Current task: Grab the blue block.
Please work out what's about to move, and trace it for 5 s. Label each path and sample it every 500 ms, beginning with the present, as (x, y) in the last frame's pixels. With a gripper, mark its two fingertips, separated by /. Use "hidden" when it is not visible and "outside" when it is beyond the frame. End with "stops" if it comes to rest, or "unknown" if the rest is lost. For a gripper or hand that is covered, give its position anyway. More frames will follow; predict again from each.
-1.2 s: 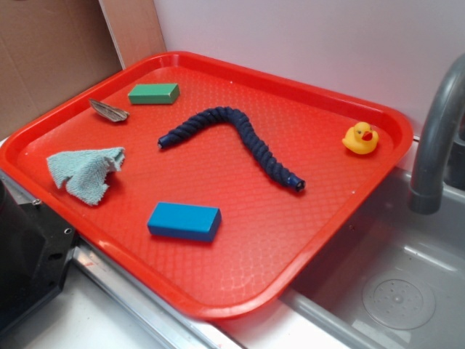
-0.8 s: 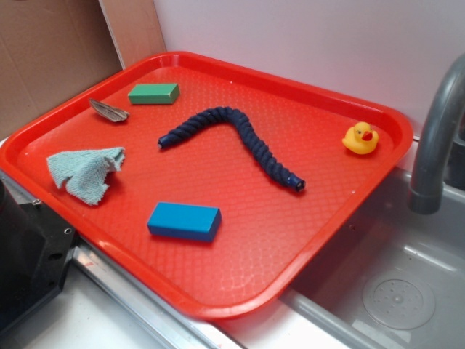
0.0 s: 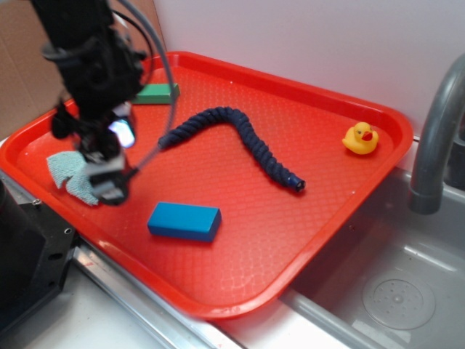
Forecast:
blue block: (185, 222) (195, 217) (248, 194) (251, 193) (251, 193) (251, 193) (251, 193) (251, 193) (245, 194) (227, 196) (217, 198)
robot's right gripper: (136, 153)/(130, 195) (188, 183)/(175, 232) (182, 201)/(165, 249) (172, 141)/(154, 190) (217, 114)/(186, 162) (219, 117)/(187, 164) (288, 154)/(233, 187) (281, 182)/(219, 209) (301, 191)/(243, 216) (268, 207)/(225, 227) (229, 172)/(184, 201)

